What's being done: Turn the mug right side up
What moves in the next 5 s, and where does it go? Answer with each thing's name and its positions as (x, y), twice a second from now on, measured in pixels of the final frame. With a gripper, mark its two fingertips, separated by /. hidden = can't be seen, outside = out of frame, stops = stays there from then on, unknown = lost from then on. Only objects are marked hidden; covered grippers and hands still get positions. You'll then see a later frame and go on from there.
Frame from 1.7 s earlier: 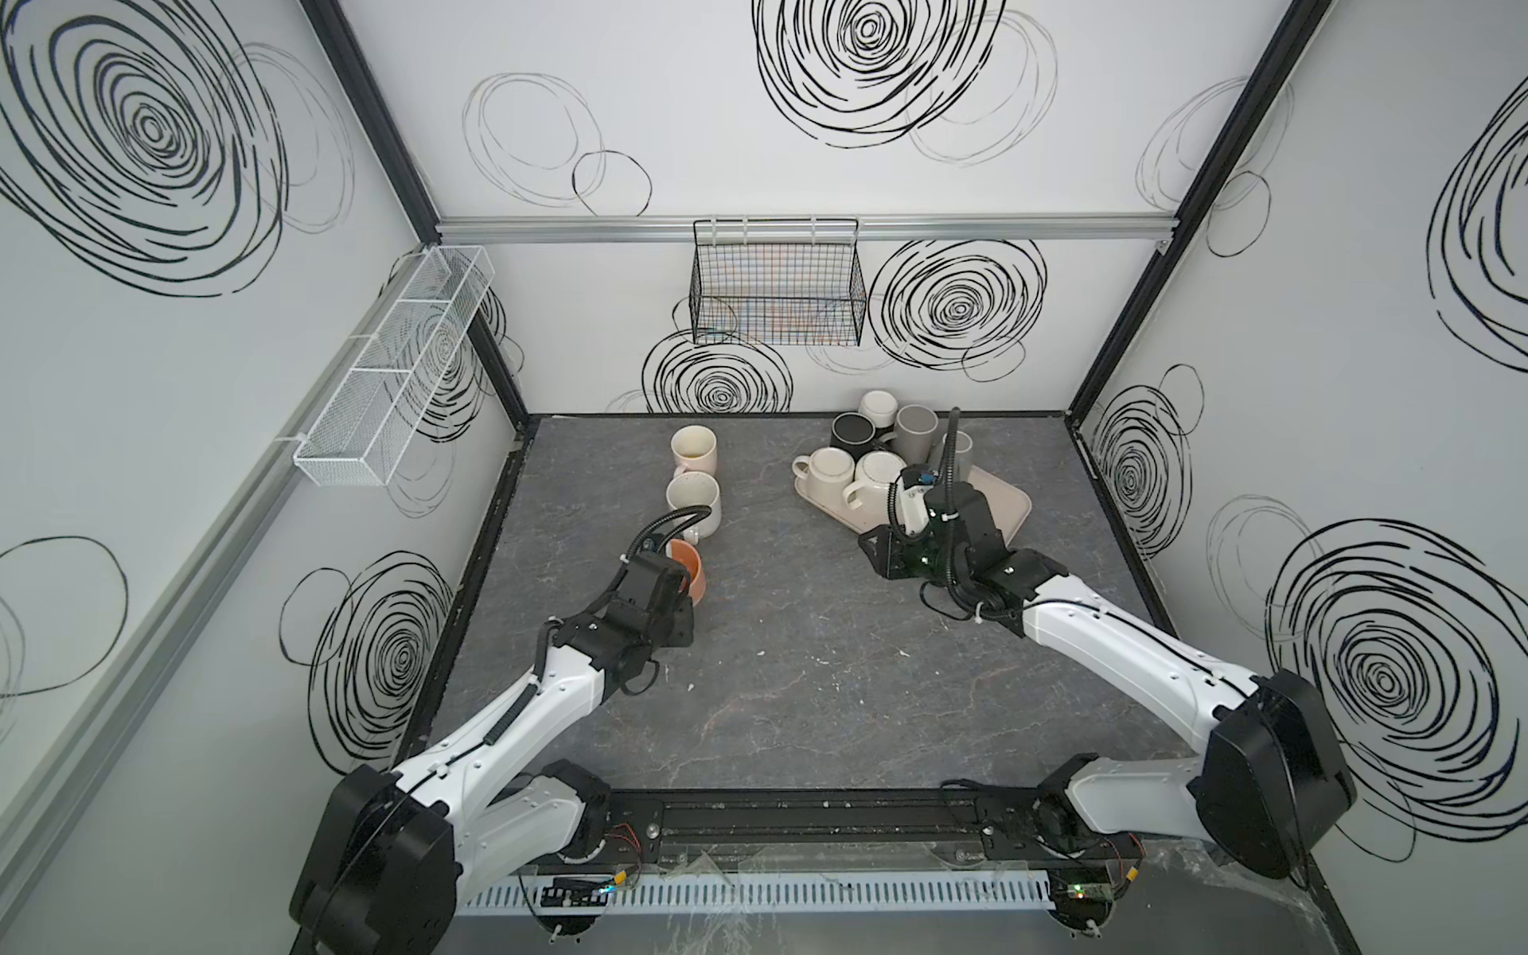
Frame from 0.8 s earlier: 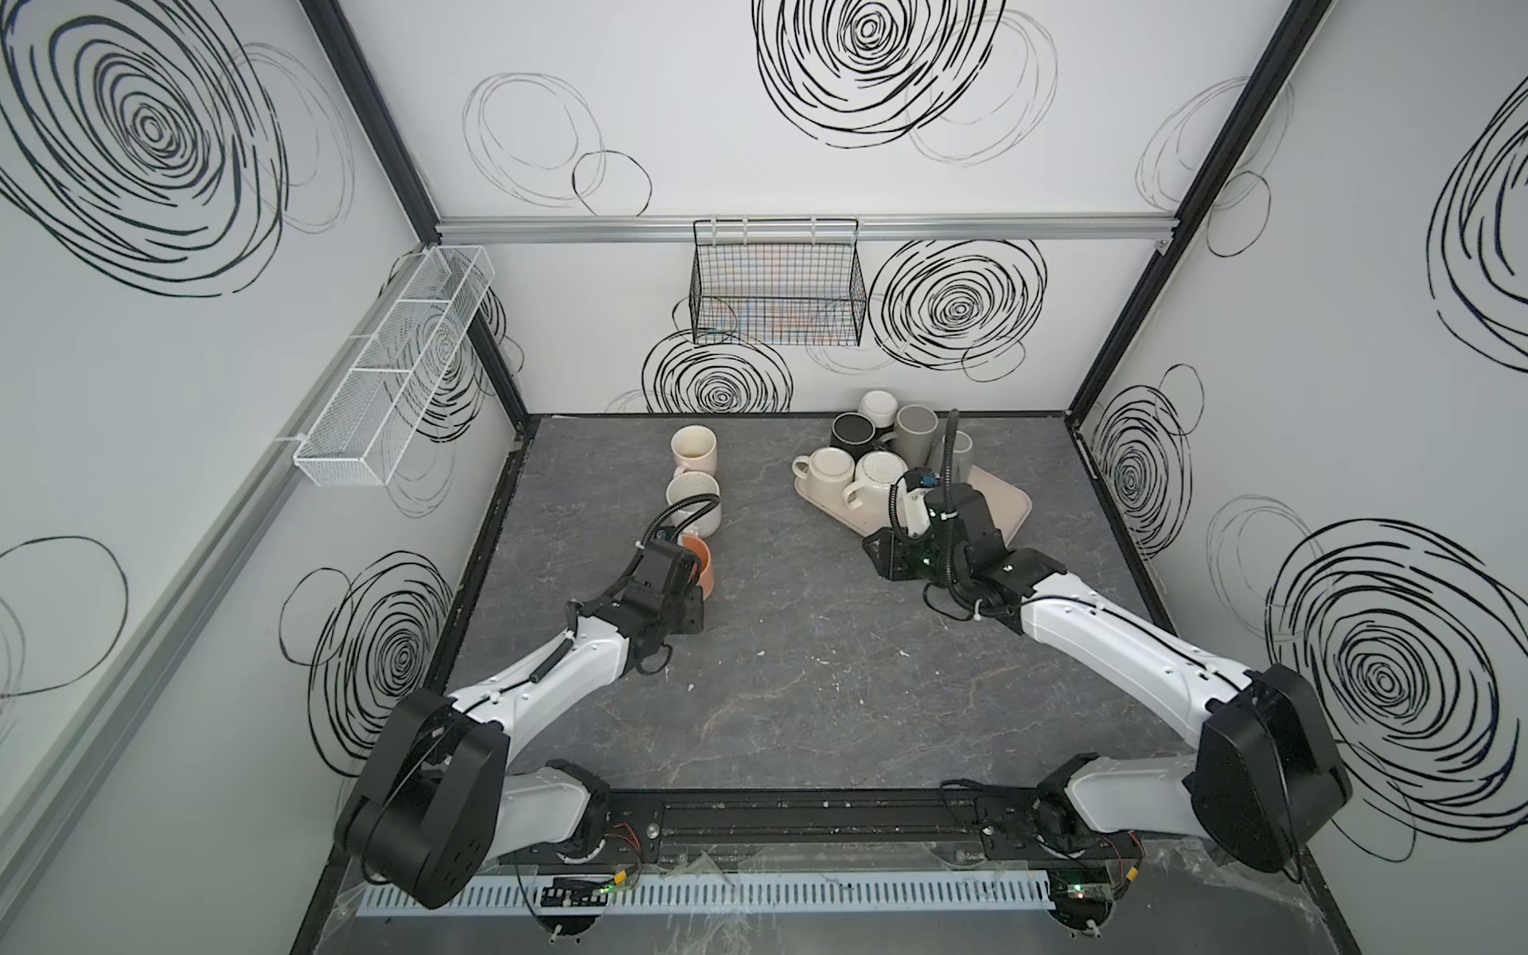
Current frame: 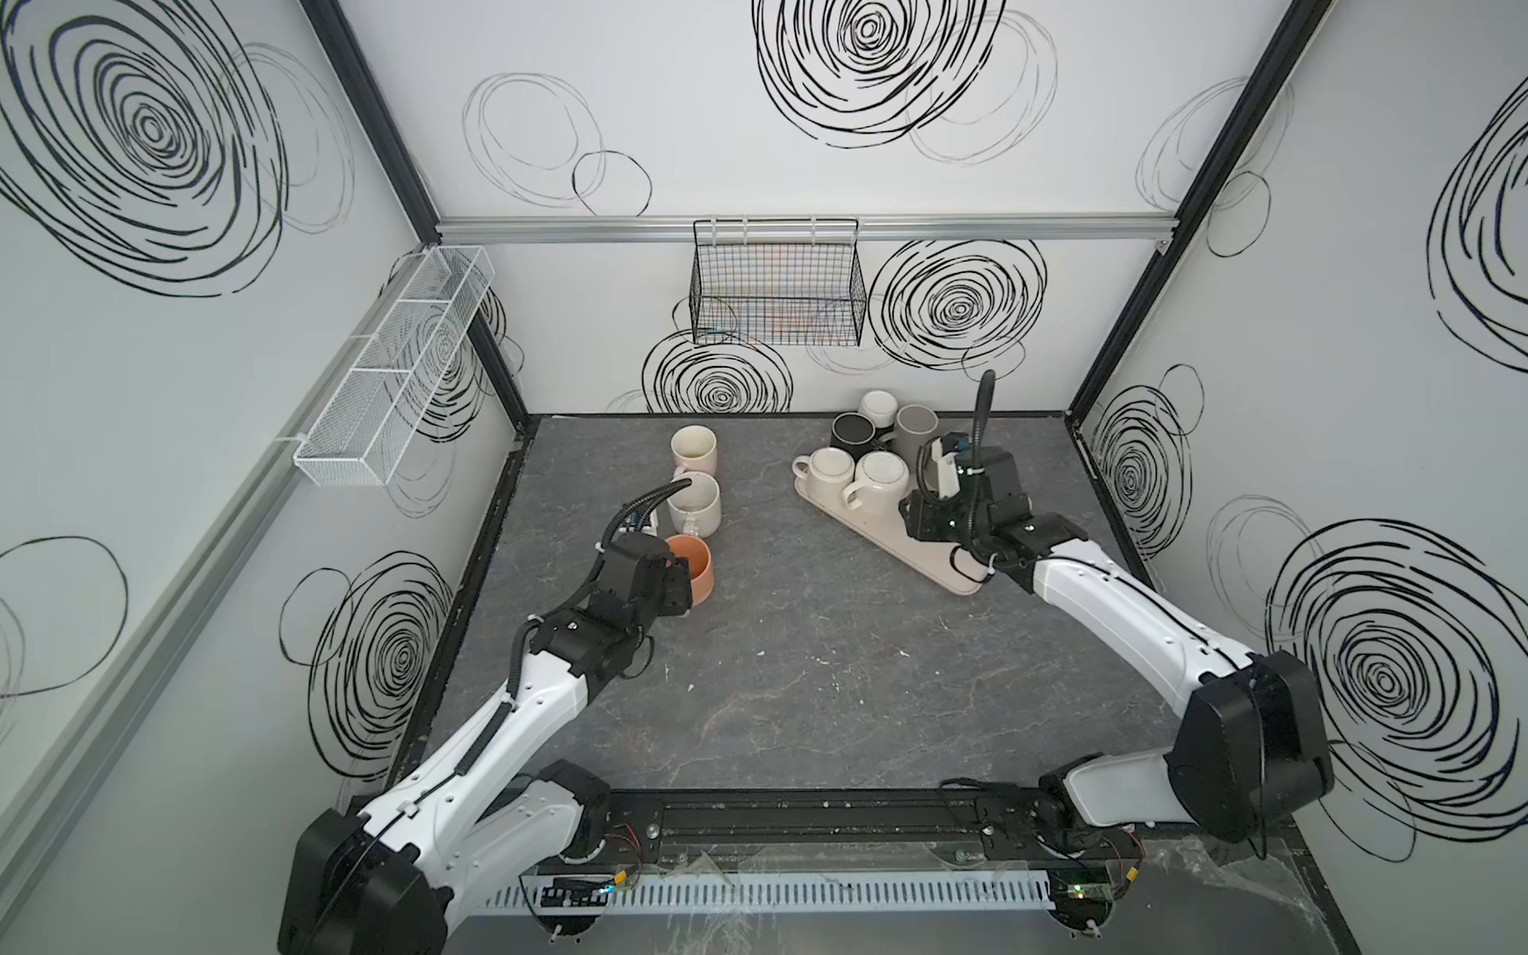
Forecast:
gray mug with cream interior: (953, 454) (953, 454) (951, 449) (944, 445) (934, 460) (935, 489) (942, 510) (941, 512) (935, 490) (905, 481) (862, 486)
robot's left gripper: (643, 568)/(684, 566) (730, 566)/(769, 571) (798, 555)/(835, 563) (800, 556)/(836, 564) (794, 553)/(831, 560) (800, 571)/(837, 580) (811, 586)/(847, 595) (828, 575)/(862, 583) (826, 560)/(862, 569) (796, 547)/(836, 560) (800, 549)/(837, 564)
robot's right gripper: (902, 506)/(929, 506) (950, 472)/(978, 475) (954, 480)/(979, 480) (961, 478)/(973, 477) (960, 492)/(967, 492) (956, 536)/(962, 536) (950, 541)/(956, 541) (952, 545)/(957, 547) (940, 510)/(944, 512) (908, 503)/(911, 503) (864, 513)/(866, 513)

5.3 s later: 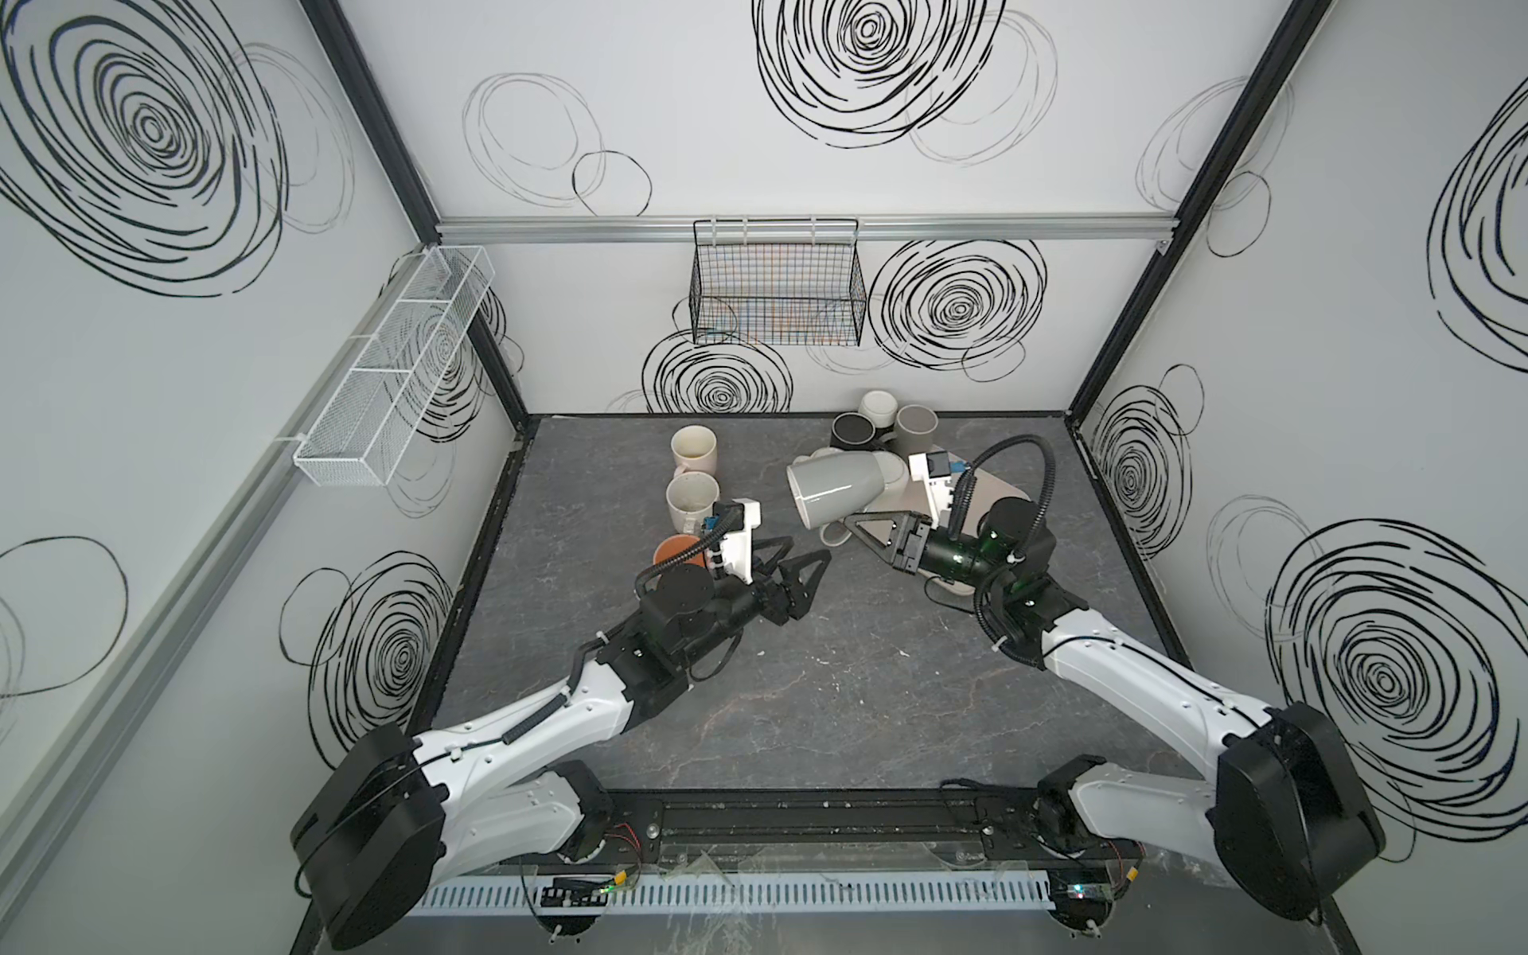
gray mug with cream interior: (836, 489) (829, 489) (826, 489) (819, 493) (798, 510) (786, 520) hidden hidden hidden hidden hidden
robot's left gripper: (793, 540)/(828, 553) (807, 528)/(830, 538) (823, 523)/(835, 529) (830, 527)/(834, 529) (814, 541)/(818, 542) (757, 575)/(764, 576) (680, 597)/(687, 597) (668, 652)/(676, 652) (667, 680)/(675, 680) stops
robot's right gripper: (847, 520)/(848, 519) (838, 522)/(839, 521) (834, 522)/(834, 521) (837, 524)/(837, 523) (834, 532)/(839, 529) (840, 534)/(848, 528) (829, 539)/(840, 534) (795, 561)/(807, 557) (806, 572)/(822, 569) (817, 576)/(834, 573) (827, 571)/(845, 568)

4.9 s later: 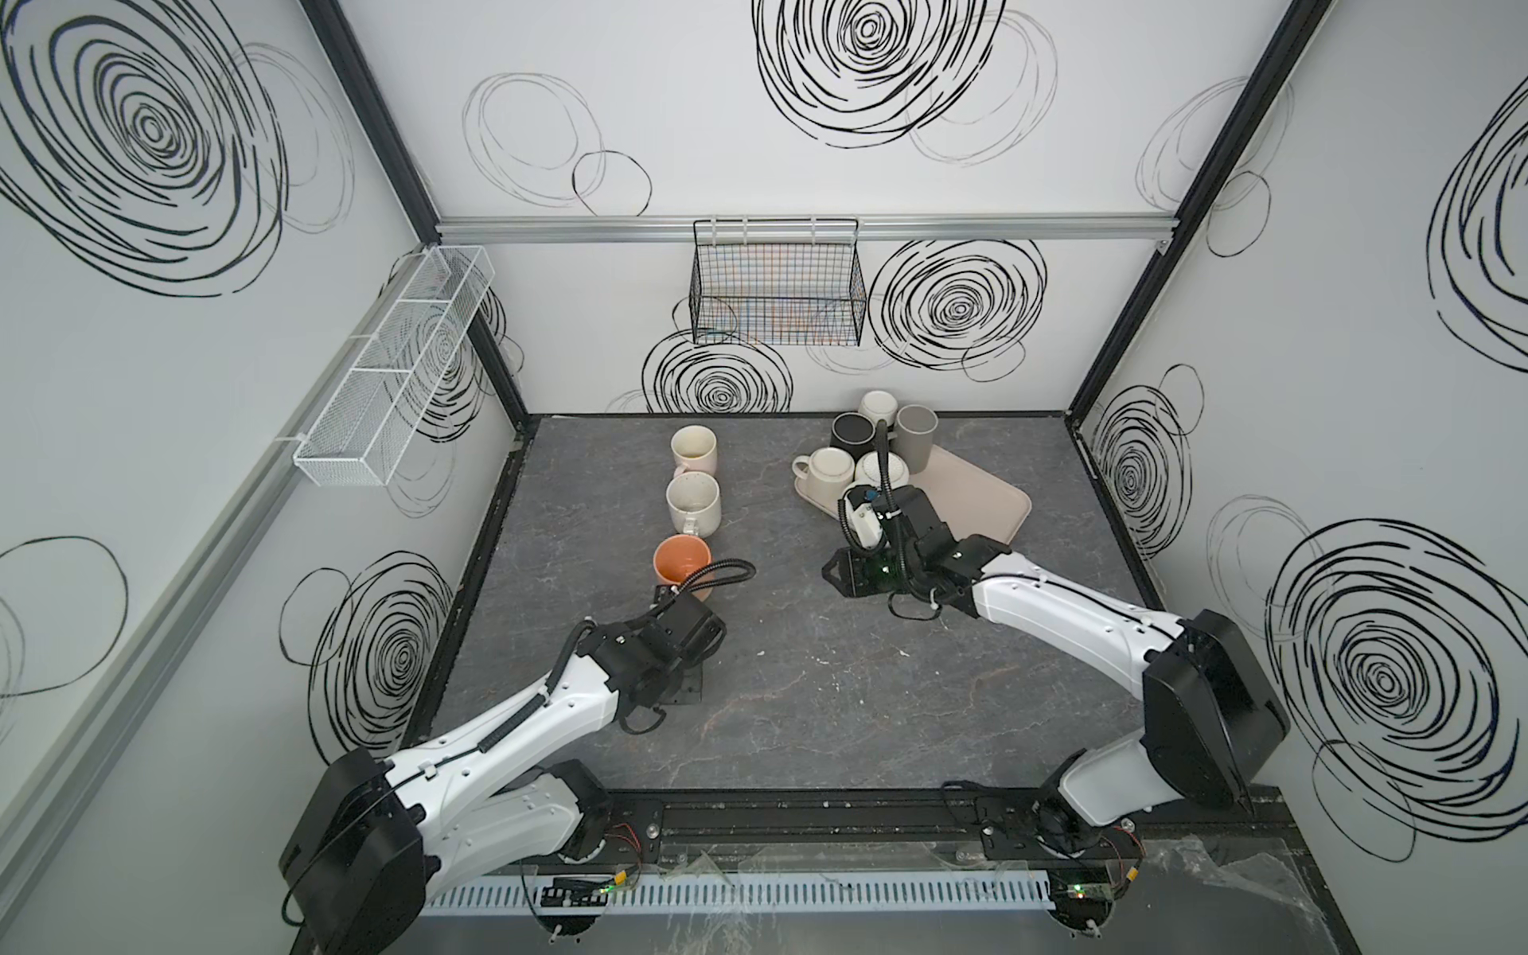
robot's left gripper: (664, 679)/(682, 678) (657, 675)/(689, 674) (649, 639)/(690, 635) (694, 585)/(733, 585) (750, 530)/(784, 531) (815, 489)/(844, 490) (843, 487)/(871, 487) (851, 485)/(879, 485) (914, 498)/(942, 501) (842, 502)/(871, 502) (837, 509)/(866, 509)
robot's right gripper: (825, 573)/(842, 569) (842, 566)/(860, 564) (870, 558)/(890, 555) (912, 518)/(936, 521) (906, 508)/(932, 512) (905, 515)/(931, 520) (943, 520)/(968, 528) (943, 524)/(968, 531) (957, 521)/(981, 530) (907, 497)/(932, 501) (900, 484)/(920, 485)

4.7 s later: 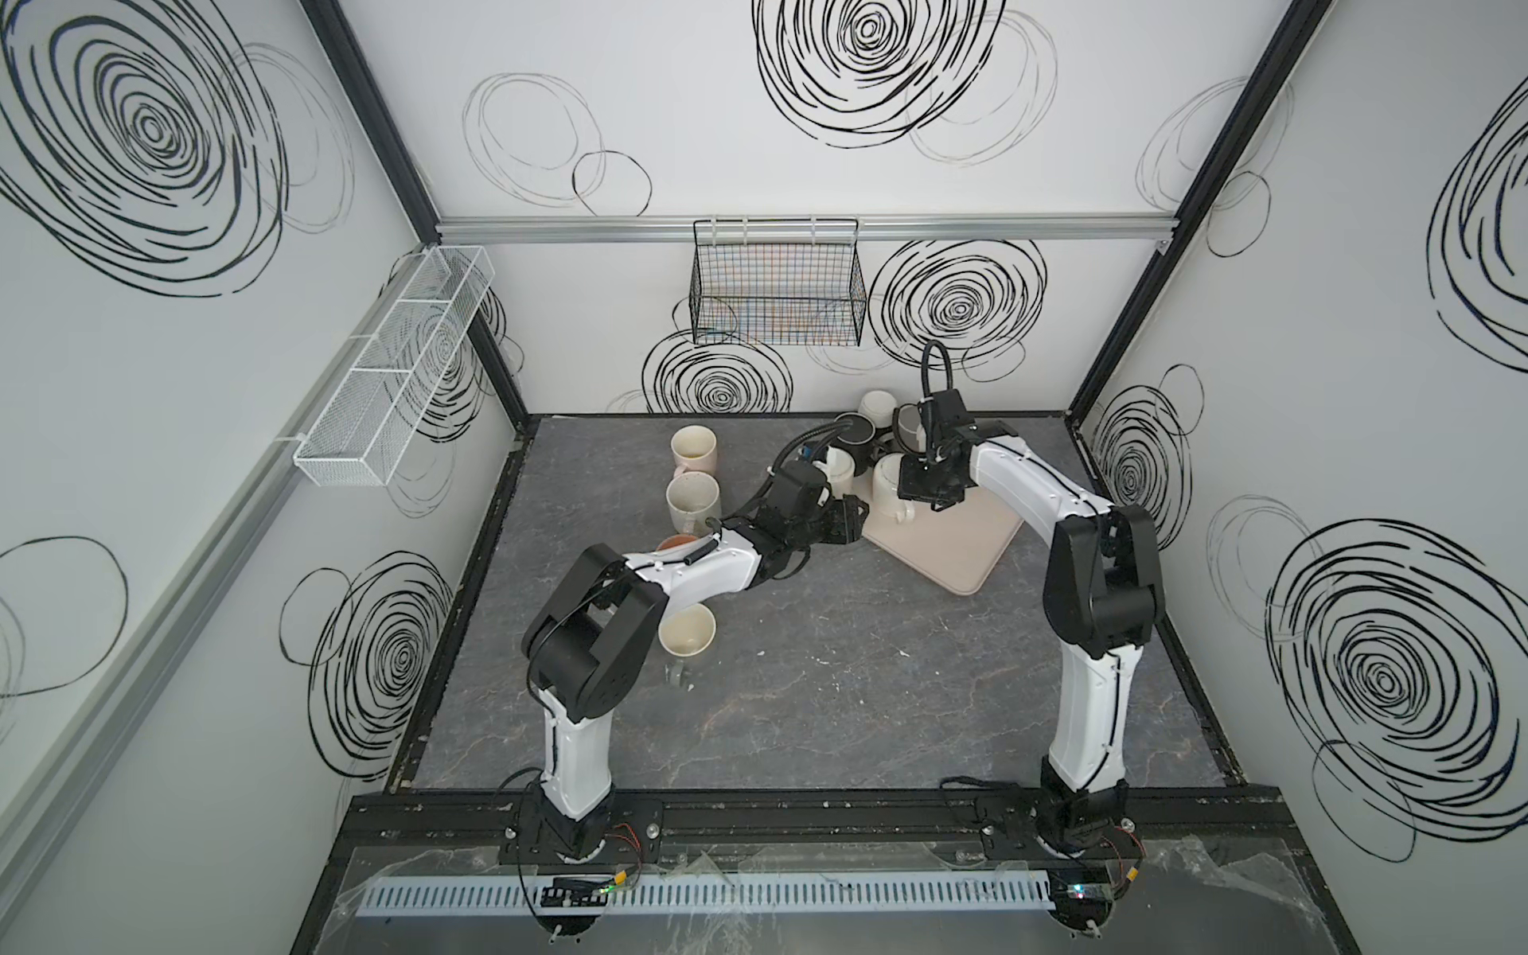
white mug: (895, 485) (897, 483) (899, 482) (903, 479) (901, 464) (872, 410) (848, 395) (834, 400) (834, 406) (831, 427) hidden
robot's left gripper: (838, 508)/(868, 508) (834, 509)/(863, 509) (833, 509)/(862, 509) (829, 494)/(860, 495) (813, 484)/(845, 486) (771, 454)/(805, 457) (802, 454)/(827, 463) (825, 450)/(837, 455) (840, 445)/(843, 445) (823, 470)/(828, 468) (767, 512)/(775, 510)
robot's right gripper: (902, 491)/(926, 494) (900, 487)/(920, 487) (907, 499)/(916, 499) (917, 512)/(925, 512) (910, 492)/(918, 493) (886, 436)/(890, 436) (853, 440)/(855, 439) (849, 446)/(849, 444) (848, 443)/(850, 441) (870, 461)/(884, 458) (920, 461)/(937, 461)

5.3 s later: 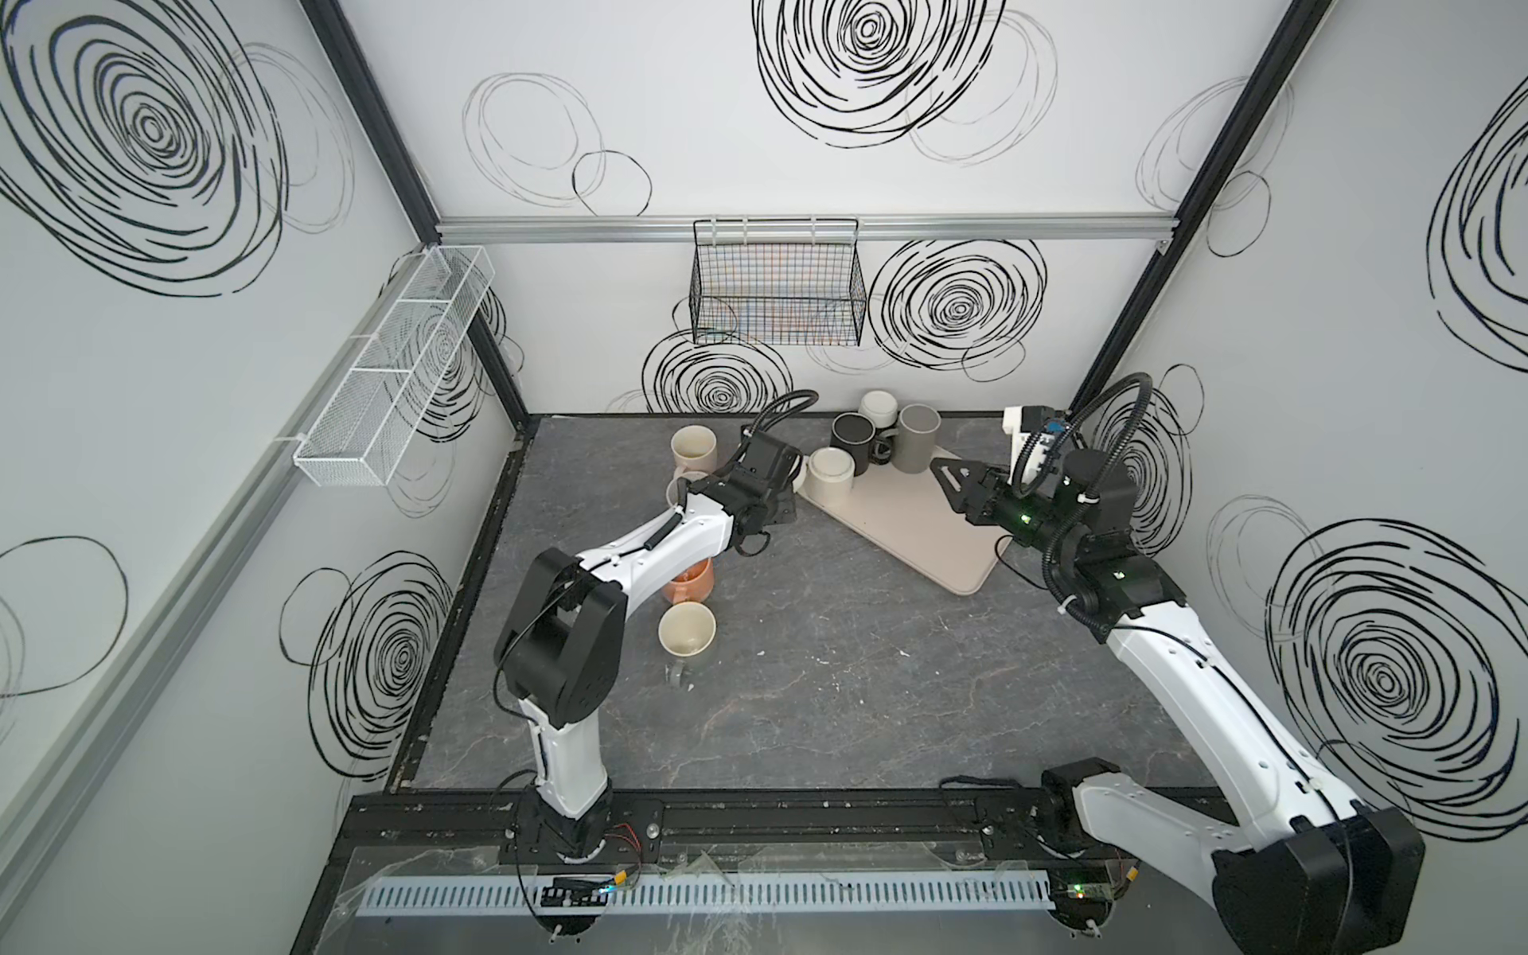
squat cream mug: (826, 473) (826, 473) (826, 473) (826, 473) (826, 473) (827, 473) (828, 473) (839, 478) (865, 491) (891, 504) (903, 506)
robot's left gripper: (766, 499)/(775, 498) (761, 481)/(769, 480) (755, 470)/(763, 470) (744, 473)/(751, 473) (732, 469)/(746, 468) (736, 441)/(761, 439) (789, 445)/(810, 443) (796, 449)/(813, 445) (815, 460)/(832, 454) (855, 502)/(873, 497) (892, 510)/(911, 507)
robot's right gripper: (932, 463)/(949, 464) (924, 470)/(940, 472) (912, 485)/(927, 490) (901, 491)/(915, 496) (897, 493)/(910, 499) (889, 500)/(903, 506) (864, 529)/(879, 535) (865, 537)/(880, 543) (875, 534)/(886, 540) (901, 537)/(914, 545) (920, 531)/(937, 540)

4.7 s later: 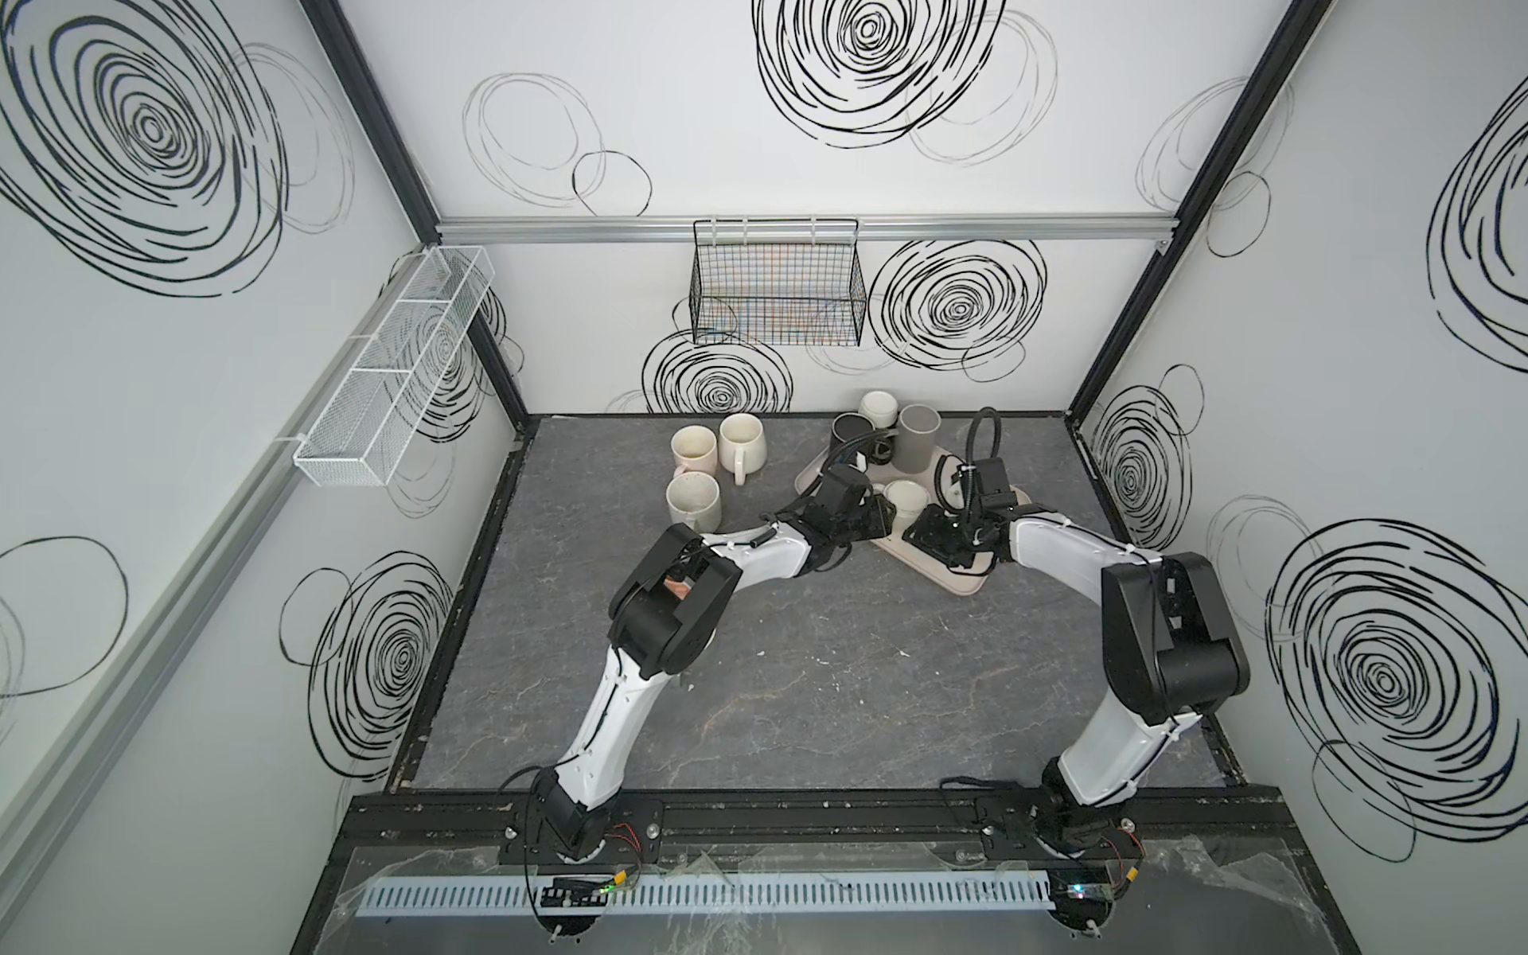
squat cream mug: (902, 506) (904, 506) (906, 506) (912, 505) (919, 504) (922, 505) (923, 506) (924, 508) (929, 510) (929, 512) (934, 498)
robot's left gripper: (879, 513)/(897, 510) (880, 472)/(902, 468) (878, 474)/(898, 470) (889, 482)/(907, 479) (887, 528)/(904, 525) (896, 494)/(909, 491) (896, 471)/(906, 468) (889, 501)/(901, 498) (920, 553)/(935, 552) (877, 525)/(894, 522) (874, 532)/(890, 530)
robot's right gripper: (905, 536)/(921, 545) (921, 532)/(936, 541) (901, 546)/(915, 554) (899, 540)/(911, 546) (925, 536)/(937, 541) (939, 528)/(952, 535) (935, 541)/(947, 547) (940, 537)/(951, 544) (958, 521)/(975, 530) (932, 536)/(956, 540) (940, 534)/(958, 536)

